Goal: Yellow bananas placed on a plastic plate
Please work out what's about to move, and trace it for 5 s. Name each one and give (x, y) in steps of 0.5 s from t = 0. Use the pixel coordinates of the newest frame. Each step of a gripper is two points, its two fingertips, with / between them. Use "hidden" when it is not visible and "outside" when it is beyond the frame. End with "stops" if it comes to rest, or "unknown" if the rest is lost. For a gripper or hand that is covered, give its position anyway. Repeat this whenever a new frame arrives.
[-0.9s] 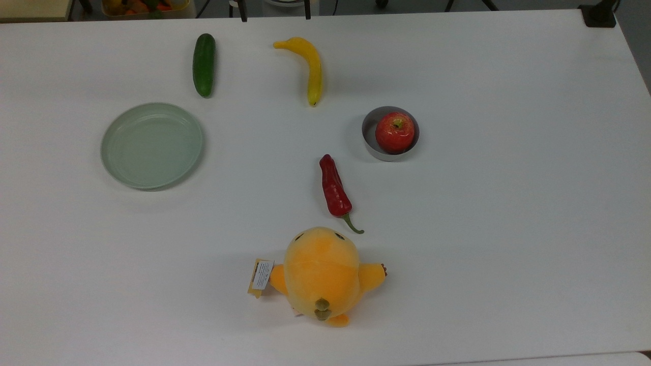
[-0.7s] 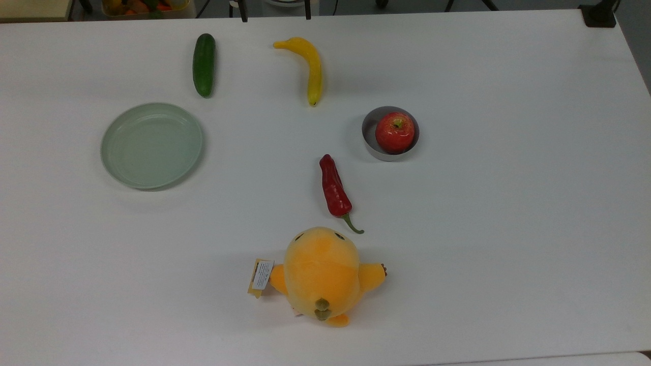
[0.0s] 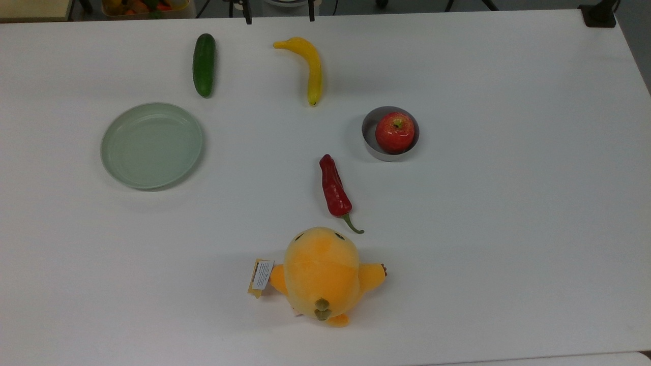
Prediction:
gripper: (251, 22)/(307, 19) (253, 25)/(309, 22) (257, 30)/(311, 26) (262, 33)/(315, 29) (272, 52)/(322, 47) (286, 88)/(334, 82) (288, 78)/(331, 72) (306, 67)/(343, 58) (305, 68)/(341, 57) (306, 72)/(336, 62) (315, 70)/(325, 66)

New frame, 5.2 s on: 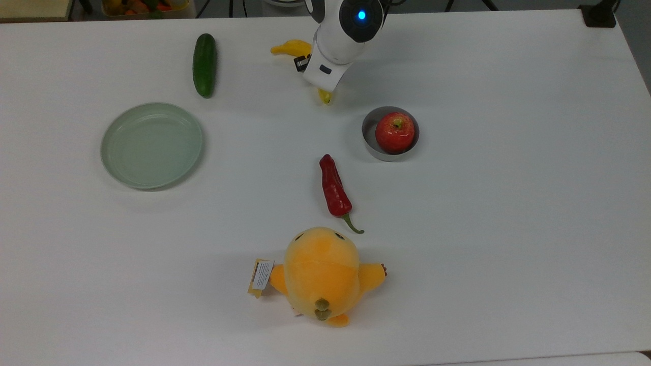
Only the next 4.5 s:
yellow banana: (313, 64) (313, 50) (308, 28) (265, 32) (206, 63) (168, 110) (165, 128) (168, 139) stops
gripper: (315, 70)/(325, 66) (315, 58)/(326, 54) (308, 36)/(321, 33) (269, 37)/(284, 35) (208, 73)/(223, 72) (171, 124)/(184, 124) (172, 137)/(185, 138) (161, 137)/(196, 139) (146, 126)/(192, 129) (159, 61)/(211, 65)

